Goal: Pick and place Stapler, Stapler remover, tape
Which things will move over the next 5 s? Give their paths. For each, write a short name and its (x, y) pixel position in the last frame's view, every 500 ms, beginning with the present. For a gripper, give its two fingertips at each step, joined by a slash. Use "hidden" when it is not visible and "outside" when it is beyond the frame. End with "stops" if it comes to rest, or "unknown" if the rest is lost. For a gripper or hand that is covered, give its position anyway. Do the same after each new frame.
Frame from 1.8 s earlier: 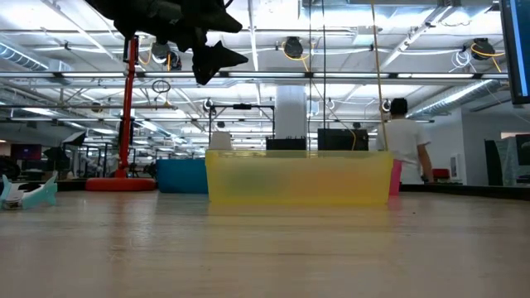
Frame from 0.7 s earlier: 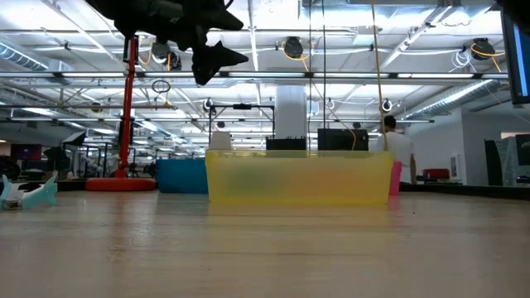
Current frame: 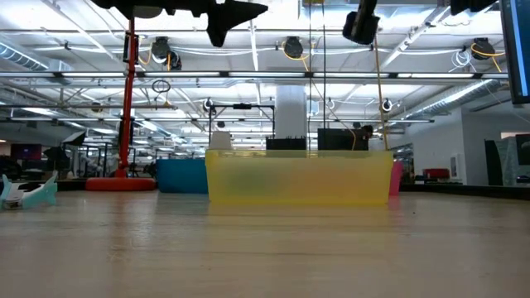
yellow tape roll: (313, 1) (299, 3) (288, 3) (282, 6) (283, 6) (283, 19) (280, 40) (279, 53) hidden hidden hidden
robot's left gripper: (266, 6)/outside (265, 15)/outside (264, 17)/outside (275, 33)/(280, 5) (279, 21)/(280, 7) (275, 27)/(276, 23) (258, 40)/(259, 37) (293, 73)/(294, 72) (308, 138)/(310, 138) (295, 156)/(297, 156) (290, 160)/(291, 160)
robot's right gripper: outside outside outside outside outside outside outside/(282, 18) (327, 38)/(328, 45) (346, 53)/(347, 54) stops

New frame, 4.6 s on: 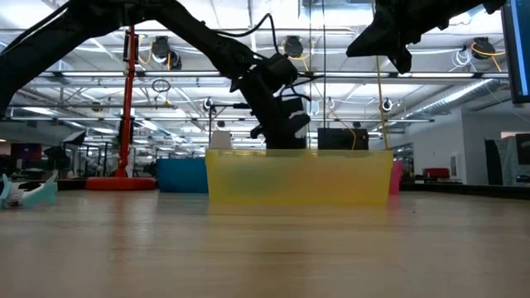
robot's left gripper: (295, 156)/(296, 156) (290, 160)/(291, 160) (293, 159)/(296, 159) (297, 156)/(300, 157) (297, 156)/(300, 157) (261, 123)/(270, 119) (129, 87)/(132, 80) outside outside outside outside

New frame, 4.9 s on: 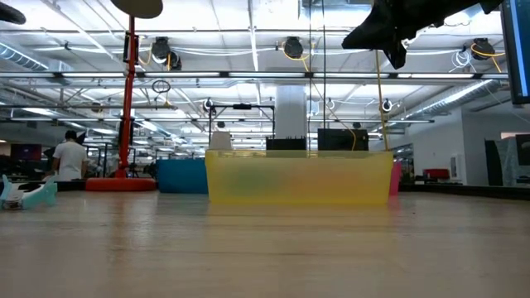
orange tape roll: hidden hidden hidden hidden (243, 5) (253, 2) (260, 5) (279, 57) (311, 119) hidden hidden
robot's left gripper: outside outside outside outside (245, 9)/(246, 4) (258, 9)/(259, 4) (266, 14)/(267, 9) (250, 41)/(254, 13) (224, 93)/(235, 75) stops
robot's right gripper: (342, 45)/(342, 45) (333, 13)/(333, 14) outside outside outside outside (260, 2)/(263, 3) (270, 42)/(271, 42) (312, 114)/(313, 113) (315, 154)/(316, 153) (327, 170)/(327, 169)

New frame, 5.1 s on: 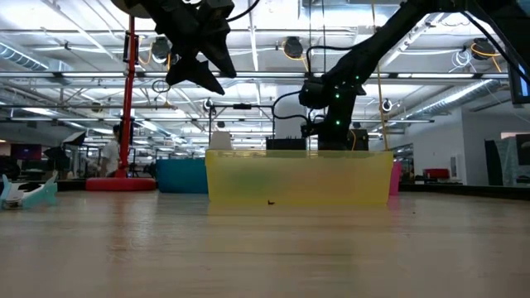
teal and white stapler: (28, 194) (28, 194) (28, 194) (28, 194) (28, 194) (28, 194) (25, 194) (48, 173) (117, 121) (222, 96) (267, 130)
robot's left gripper: (224, 93)/(235, 78) (219, 95)/(229, 80) (118, 115)/(128, 107) (19, 133)/(38, 134) outside/(8, 161) outside/(8, 187) outside/(8, 195) outside (82, 164)/(89, 162) (236, 91)/(239, 88) (269, 147)/(272, 146)
robot's right gripper: (327, 171)/(327, 170) (328, 173)/(328, 171) (317, 127)/(319, 126) (314, 66)/(317, 67) (312, 53)/(314, 55) (311, 52)/(313, 54) (311, 52)/(313, 53) (311, 52)/(313, 53) (311, 52)/(313, 53) (329, 67)/(331, 68) (355, 63)/(357, 65)

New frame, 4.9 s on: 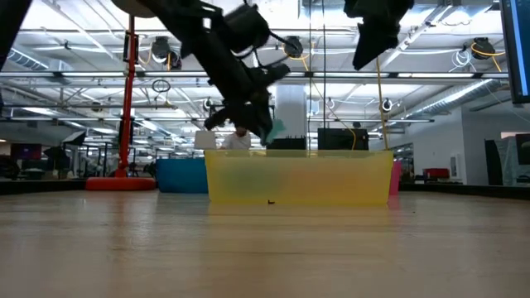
robot's left gripper: (270, 137)/(273, 135) (267, 180)/(271, 179) (264, 183)/(269, 182) (262, 179)/(278, 171) (261, 105)/(273, 92) (236, 90)/(244, 75) (208, 58)/(208, 37) (186, 52)/(182, 27) (186, 52)/(182, 28) (185, 49)/(180, 24) (183, 54)/(178, 29)
robot's right gripper: (352, 68)/(355, 70) (375, 62)/(377, 66) (375, 49)/(375, 57) (380, 40)/(380, 49) (494, 34)/(498, 44) (494, 27)/(495, 28) outside outside outside outside outside

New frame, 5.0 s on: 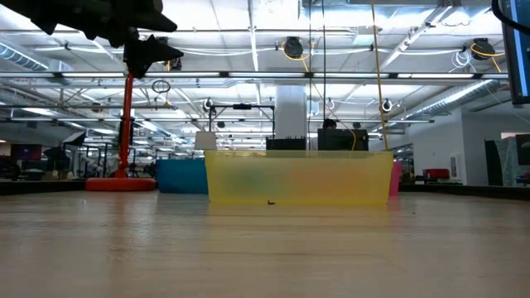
robot's left gripper: (183, 54)/(178, 29) (184, 56)/(180, 32) (184, 56)/(180, 32) (184, 56)/(180, 32) (184, 56)/(180, 32) (185, 57)/(181, 33) (184, 57)/(181, 33) (182, 53)/(174, 31) (162, 48)/(149, 25) (149, 70)/(136, 50) (147, 80)/(135, 60)
robot's right gripper: outside outside outside outside outside outside outside (389, 95)/(392, 98) (337, 135)/(339, 136) (326, 173)/(327, 173) (319, 174)/(321, 175)

